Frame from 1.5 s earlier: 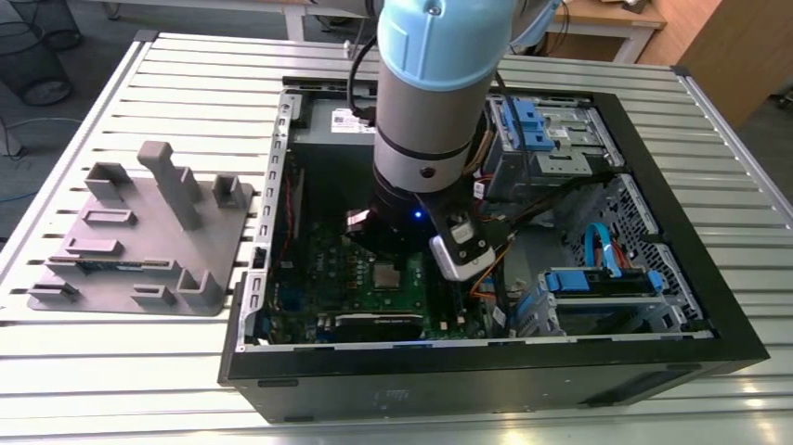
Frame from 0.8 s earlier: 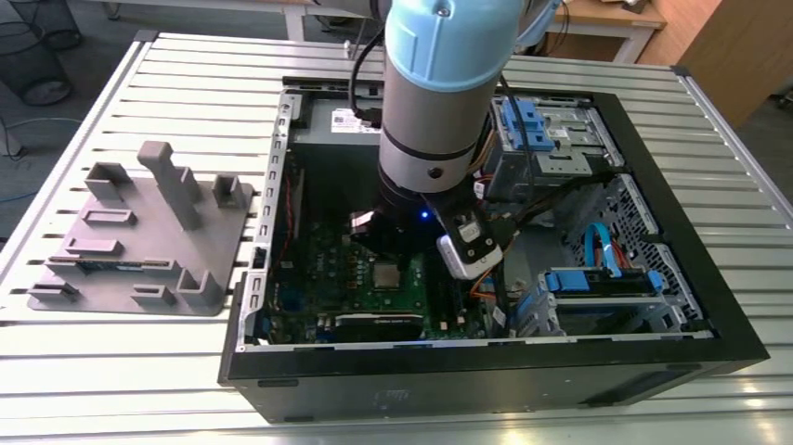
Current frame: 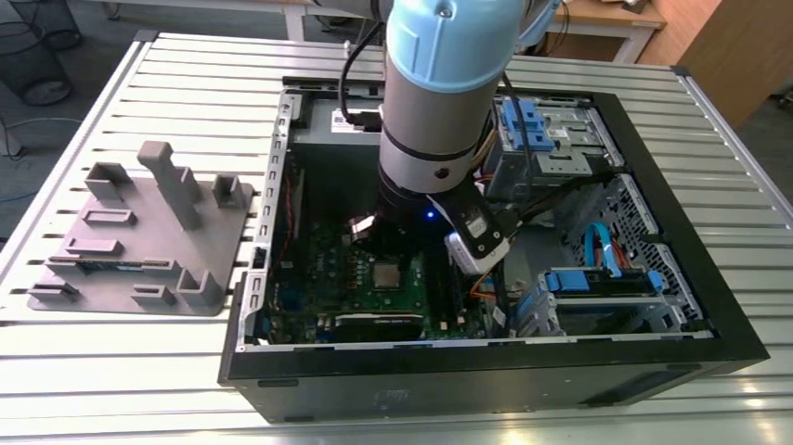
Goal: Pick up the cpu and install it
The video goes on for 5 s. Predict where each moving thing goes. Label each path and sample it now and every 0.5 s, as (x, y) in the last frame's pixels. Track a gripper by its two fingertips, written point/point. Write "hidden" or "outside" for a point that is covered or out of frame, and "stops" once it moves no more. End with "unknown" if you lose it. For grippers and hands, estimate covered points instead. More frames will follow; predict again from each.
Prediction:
gripper: (408, 269)/(407, 269) (408, 269)/(407, 269) (412, 267)/(411, 267) (420, 266)/(419, 266) (425, 261)/(424, 261) (428, 254)/(427, 255) (429, 247)/(428, 248) (430, 242)/(430, 242) (431, 236)/(431, 236) stops

